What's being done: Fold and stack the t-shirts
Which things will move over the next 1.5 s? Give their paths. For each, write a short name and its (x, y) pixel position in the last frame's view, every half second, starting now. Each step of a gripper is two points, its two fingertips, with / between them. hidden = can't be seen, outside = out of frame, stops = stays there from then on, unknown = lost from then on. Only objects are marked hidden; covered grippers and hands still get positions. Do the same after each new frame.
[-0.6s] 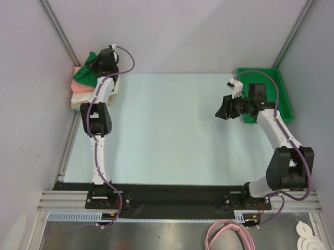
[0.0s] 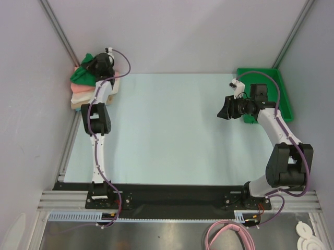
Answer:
green t-shirt: (86, 72) (90, 76) (93, 78) (93, 78)
robot's left gripper: (83, 66)/(83, 66) (79, 68)/(90, 76) (87, 53)/(110, 55) (109, 116)/(127, 120)
robot's right gripper: (218, 115)/(223, 114) (218, 115)/(223, 114) (223, 110)/(238, 105) (228, 117)/(243, 116)

